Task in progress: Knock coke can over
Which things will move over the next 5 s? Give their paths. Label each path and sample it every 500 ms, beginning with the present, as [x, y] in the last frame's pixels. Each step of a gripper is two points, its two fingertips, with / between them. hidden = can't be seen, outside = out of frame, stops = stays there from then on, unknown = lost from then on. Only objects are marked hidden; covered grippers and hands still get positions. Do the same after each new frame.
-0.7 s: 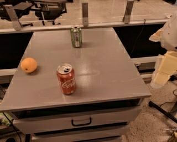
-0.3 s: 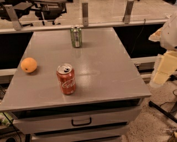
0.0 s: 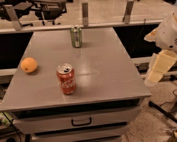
red Coca-Cola can: [66, 79] [66, 79] [66, 79] [66, 79] [66, 79] [66, 79] [66, 77] [67, 74] [70, 69] [74, 64] [79, 64]
robot gripper: [149, 84]/[145, 39] [129, 84]/[128, 42] [108, 87]/[110, 46] [88, 89]/[93, 50] [73, 91]/[82, 53] [67, 91]/[76, 54] [64, 86]/[71, 59] [63, 80]/[69, 62] [66, 74]/[71, 57] [72, 69]/[74, 53] [78, 70]/[78, 54]

